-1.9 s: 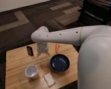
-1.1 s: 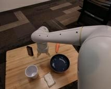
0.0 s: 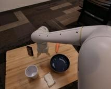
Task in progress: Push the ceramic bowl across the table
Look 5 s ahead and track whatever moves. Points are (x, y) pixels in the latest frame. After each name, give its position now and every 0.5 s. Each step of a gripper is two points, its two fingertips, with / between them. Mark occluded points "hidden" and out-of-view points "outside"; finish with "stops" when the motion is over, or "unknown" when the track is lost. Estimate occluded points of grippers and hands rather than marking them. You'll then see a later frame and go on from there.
dark blue ceramic bowl: (60, 63) (60, 63) (60, 63) (60, 63) (60, 63) (60, 63) (60, 63) (60, 63) (61, 64) (67, 65) (69, 65)
robot's right gripper: (39, 58)/(50, 57) (39, 58)/(50, 57) (39, 58)/(50, 57) (39, 58)/(50, 57) (39, 58)/(50, 57) (38, 58)/(49, 57) (38, 60)/(48, 59) (37, 62)/(47, 60) (42, 63)/(52, 63) (51, 64)/(61, 66) (57, 65)/(68, 67)

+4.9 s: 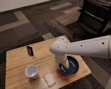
dark blue ceramic bowl: (69, 65) (69, 65) (69, 65) (69, 66) (72, 66) (78, 68) (78, 68) (78, 68) (78, 68) (81, 70) (84, 71)
robot's right gripper: (57, 65)/(68, 68) (55, 61)/(65, 63) (47, 60)/(57, 59) (45, 63)/(55, 63) (53, 65)/(63, 67) (56, 66)/(66, 68) (58, 62)/(68, 63) (53, 59)/(63, 60) (55, 63)/(64, 65) (61, 65)/(71, 67) (64, 67)/(75, 70)

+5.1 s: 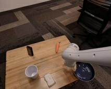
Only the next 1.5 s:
robot's right gripper: (64, 67)/(75, 70) (60, 60)/(71, 62) (60, 61)/(71, 63) (61, 64)/(71, 67)

